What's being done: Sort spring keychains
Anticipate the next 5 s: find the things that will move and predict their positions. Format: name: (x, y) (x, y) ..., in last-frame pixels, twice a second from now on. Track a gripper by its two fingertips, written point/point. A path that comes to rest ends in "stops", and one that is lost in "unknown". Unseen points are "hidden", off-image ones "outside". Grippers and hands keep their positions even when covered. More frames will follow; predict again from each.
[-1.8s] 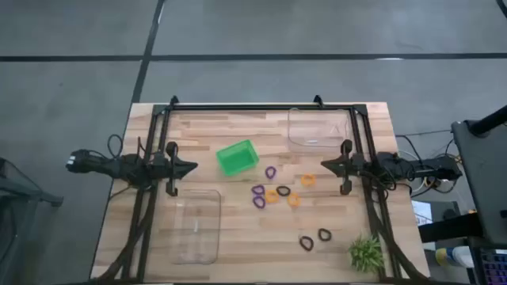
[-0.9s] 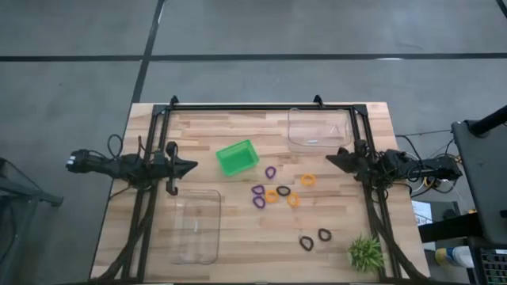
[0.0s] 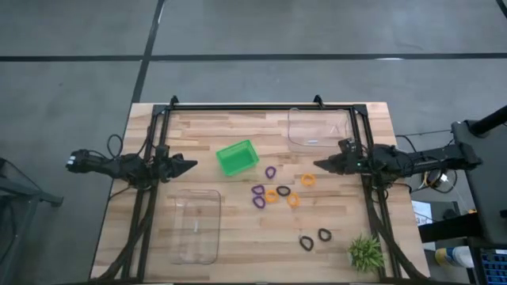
right gripper: (313, 162)/(314, 164) (299, 184)/(300, 186) (300, 183)/(310, 188) (301, 181)/(311, 186) (302, 179)/(312, 184) (304, 180)/(310, 183) (302, 181)/(305, 183) (295, 176)/(298, 177) (294, 158)/(297, 159) (302, 133)/(304, 135) (303, 131)/(306, 134)

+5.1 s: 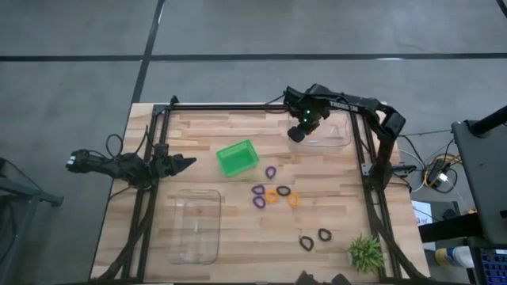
right gripper: (303, 132)/(306, 135) (305, 130)/(310, 136) (305, 128)/(312, 136) (302, 131)/(309, 138) (297, 144)/(305, 151) (293, 162)/(302, 168) (290, 179)/(299, 185) (288, 190)/(297, 196) (288, 196)/(298, 201) (288, 196)/(298, 201) (292, 197)/(295, 198)

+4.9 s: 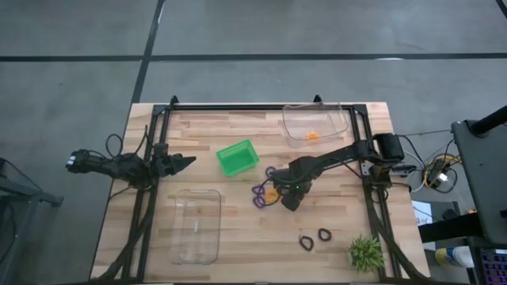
orange spring keychain: hidden hidden hidden hidden hidden (312, 118) (311, 122) (314, 129) stops
right gripper: (292, 198)/(295, 199) (288, 191)/(292, 193) (286, 182)/(289, 184) (290, 164)/(293, 166) (300, 135)/(303, 137) (311, 115)/(314, 117) (311, 119)/(313, 121) (313, 126)/(315, 128) (310, 123)/(316, 128) (309, 121)/(318, 128) (305, 120)/(313, 126)

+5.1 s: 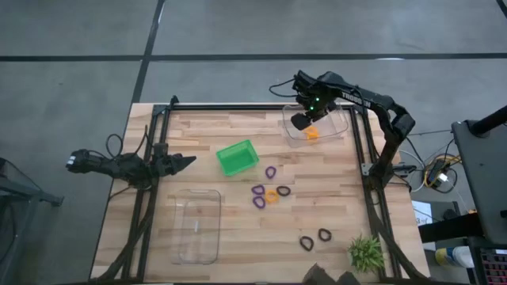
orange spring keychain: (271, 196) (271, 196) (271, 196) (271, 196) (271, 196) (271, 196) (270, 196) (268, 195) (265, 190) (266, 174) (279, 145)
right gripper: (303, 120)/(312, 126) (288, 148)/(298, 153) (276, 180)/(287, 184) (270, 189)/(282, 192) (266, 193)/(278, 195) (265, 194)/(277, 196) (268, 194)/(273, 194) (267, 192)/(270, 192) (264, 187)/(268, 187) (265, 171)/(268, 171) (278, 141)/(281, 143)

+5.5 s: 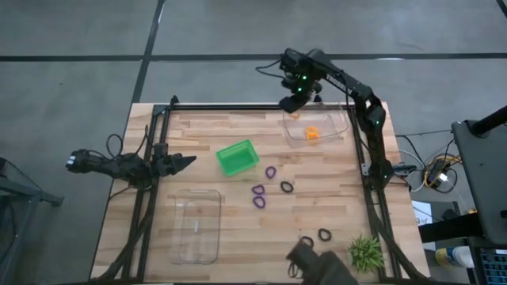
orange spring keychain: (295, 113) (302, 123) (306, 129) (306, 131) (305, 131) hidden hidden (305, 131) stops
right gripper: (294, 109)/(296, 112) (301, 119)/(303, 121) (304, 124)/(309, 127) (302, 122)/(310, 128) (300, 120)/(309, 126) (292, 156)/(302, 160) (297, 204)/(308, 202) (302, 236)/(313, 232) (302, 242)/(312, 237) (302, 244)/(311, 239) (305, 242)/(308, 241)

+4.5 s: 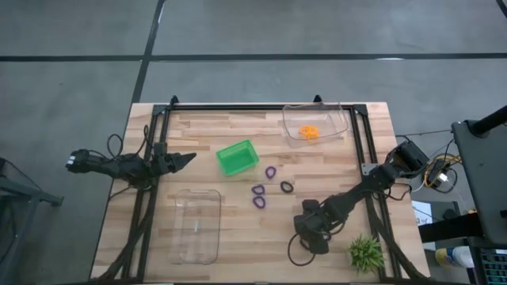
black spring keychain: (307, 243) hidden hidden hidden hidden hidden hidden hidden hidden (319, 127) (319, 127)
right gripper: (302, 244)/(311, 239) (305, 242)/(308, 241) (299, 239)/(302, 238) (294, 232)/(297, 231) (289, 222)/(292, 221) (288, 193)/(292, 192) (296, 154)/(299, 155) (309, 130)/(312, 132) (315, 119)/(318, 121) (314, 118)/(321, 123) (314, 119)/(322, 125)

